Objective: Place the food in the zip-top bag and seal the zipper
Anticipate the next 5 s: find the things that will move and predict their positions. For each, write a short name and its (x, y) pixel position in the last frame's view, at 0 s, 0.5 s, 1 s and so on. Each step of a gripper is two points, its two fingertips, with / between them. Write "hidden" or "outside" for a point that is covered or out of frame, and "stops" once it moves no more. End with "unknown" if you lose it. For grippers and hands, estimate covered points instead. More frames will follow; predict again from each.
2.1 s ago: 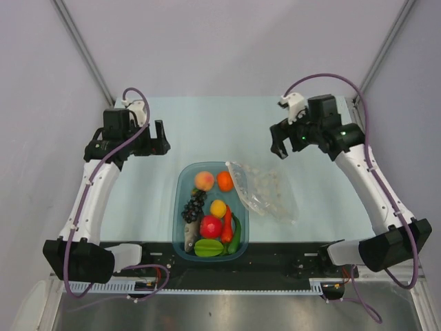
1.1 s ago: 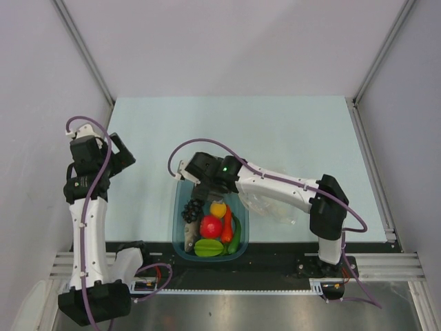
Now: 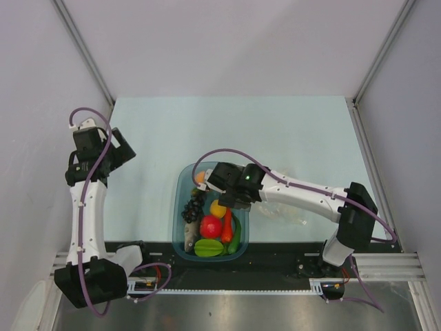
clear zip-top bag: (271, 193) (285, 184) (258, 154) (250, 162) (247, 161) (250, 164) stops
robot's left gripper: (109, 165)/(130, 151) (118, 149)/(140, 140) (187, 134)/(204, 137) (229, 147)/(241, 150) (221, 157)/(221, 157) (210, 162)/(221, 170) (194, 187)/(202, 207) (196, 209)/(186, 233) (199, 199)/(195, 221) (195, 201)/(204, 218) (192, 198)/(203, 212)
robot's right gripper: (247, 199)/(252, 177) (261, 178)/(261, 178) (262, 132)/(262, 132) (250, 144)/(250, 144) (267, 144)/(267, 144) (269, 156)/(269, 156) (266, 160)/(266, 160) stops

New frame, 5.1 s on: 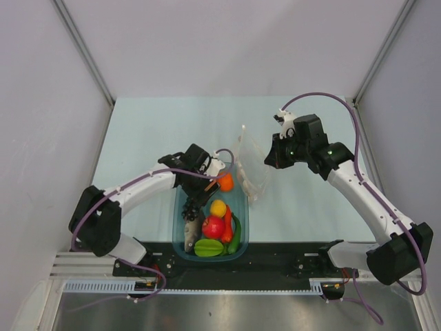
clear zip-top bag: (252, 165) (252, 165) (250, 166) (246, 167) (241, 167) (243, 170) (265, 170) (276, 173) (276, 174) (275, 174) (268, 173)
dark grape bunch: (194, 206) (194, 206) (195, 206) (204, 178) (217, 143) (235, 148) (234, 165) (235, 173) (236, 174) (237, 173) (236, 166)
robot's left gripper: (194, 190)/(205, 204) (191, 189)/(204, 203) (194, 201)/(201, 209) (205, 189)/(205, 189) (222, 134)/(222, 134) (237, 142)/(238, 142) (223, 149)/(240, 161) (200, 159)/(212, 174) (229, 170)/(229, 189) (238, 171)/(237, 181) (232, 168)/(232, 168)
robot's right gripper: (266, 161)/(266, 161) (266, 161)/(266, 161) (265, 161)/(265, 161) (260, 161)/(260, 161) (249, 159)/(249, 159) (249, 155)/(249, 155) (251, 149)/(251, 149) (255, 156)/(255, 156) stops

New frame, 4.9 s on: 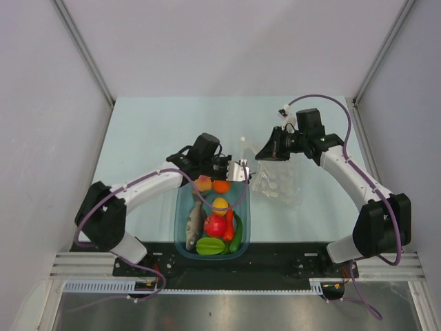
clear zip-top bag: (274, 174) (252, 171) (241, 167) (245, 174) (258, 164) (265, 163) (269, 170) (271, 172) (268, 172) (261, 165) (247, 173)
dark grape bunch: (237, 172) (234, 151) (240, 125) (231, 138) (237, 155) (246, 163) (252, 168) (253, 170) (251, 169) (243, 161) (234, 173)
grey toy fish: (195, 223) (195, 223) (195, 223) (195, 223) (195, 223) (195, 223) (195, 223) (195, 223) (195, 220) (195, 196) (196, 152)
robot's left gripper: (235, 173)/(235, 173) (231, 150)/(231, 150) (235, 119)/(235, 119) (227, 136)/(227, 136) (234, 158)/(235, 161) (197, 146)/(211, 162) (192, 192)/(205, 197) (190, 203)/(204, 206) (197, 208)/(200, 208) (198, 182)/(198, 182) (190, 138)/(190, 138)
robot's right gripper: (257, 157)/(257, 157) (251, 150)/(251, 150) (244, 145)/(244, 145) (244, 143)/(244, 143) (248, 137)/(248, 137) (251, 142)/(251, 142) (257, 150)/(257, 150) (258, 152)/(258, 152) (258, 152)/(258, 152) (250, 142)/(250, 142) (249, 157)/(249, 157)

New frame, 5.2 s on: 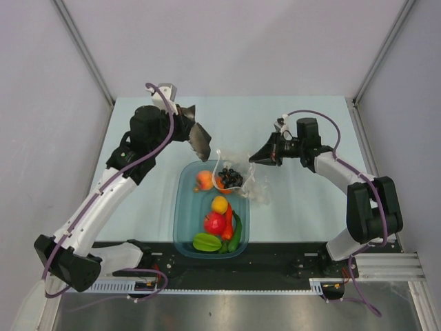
clear zip-top bag: (242, 177) (244, 175) (251, 173) (253, 172) (250, 166) (252, 161) (260, 173) (262, 177) stops
dark grape bunch: (231, 178) (231, 176) (234, 172) (235, 170) (237, 166) (247, 171) (261, 190) (264, 194) stops
grey toy fish: (197, 134) (226, 139) (237, 152) (243, 154) (248, 149) (257, 153) (265, 166) stops
red apple: (214, 223) (214, 223) (212, 220) (203, 213) (194, 208) (194, 208) (194, 208) (194, 208) (194, 208) (205, 191) (238, 162)
green starfruit: (207, 242) (207, 242) (203, 238) (198, 235) stops
robot's left gripper: (193, 121)/(193, 121) (222, 122)/(222, 122) (238, 151)/(239, 151) (213, 158)/(223, 163) (222, 172)/(222, 172) (238, 148)/(238, 148) (231, 153)/(237, 157) (198, 160)/(215, 168) (191, 187)/(197, 208) (195, 196)/(196, 209) (240, 130)/(246, 146)
robot's right gripper: (250, 160)/(250, 160) (254, 154)/(254, 154) (258, 148)/(258, 148) (258, 144)/(258, 144) (258, 144)/(258, 144) (270, 134)/(270, 134) (276, 152)/(276, 152) (277, 158)/(277, 158) stops

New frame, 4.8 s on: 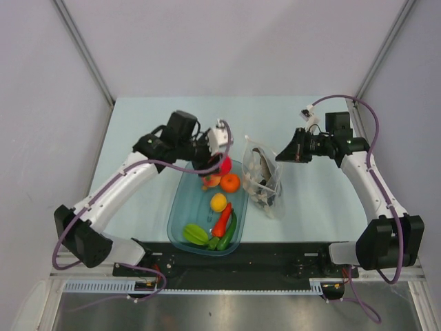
red apple: (221, 164) (261, 160) (273, 188) stops
peach: (211, 177) (211, 177) (211, 177) (211, 177) (210, 176) (227, 161) (258, 157) (258, 175) stops
yellow lemon: (218, 202) (218, 202) (218, 202) (218, 202) (218, 201) (218, 201) (218, 201) (218, 201) (219, 200) (225, 188) (248, 146)
robot's left gripper: (216, 156)/(221, 171) (254, 152)/(261, 164) (228, 141)/(242, 157) (194, 166)/(213, 172) (202, 173)/(217, 176) (218, 143)/(229, 148) (248, 150)/(263, 163) (213, 168)/(223, 189) (213, 191)/(217, 212) (219, 187)/(221, 199) (248, 140)/(254, 154)

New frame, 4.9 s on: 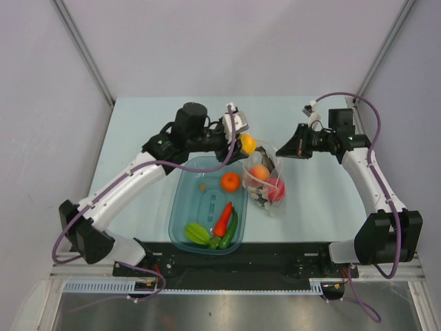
yellow lemon: (247, 144) (258, 156) (258, 156) (258, 156) (258, 156) (258, 156) (258, 156) hidden (261, 159) stops
green starfruit: (197, 234) (197, 234) (197, 234) (197, 234) (203, 218) (215, 184) (252, 135) (256, 173) stops
robot's left gripper: (243, 140)/(248, 155) (242, 141)/(254, 160) (211, 176)/(216, 198) (201, 215)/(191, 238) (206, 214)/(199, 230) (219, 180)/(218, 191) (253, 128)/(259, 135) (253, 147)/(268, 157) (223, 142)/(238, 154) (217, 170)/(231, 182) (221, 175)/(230, 184)

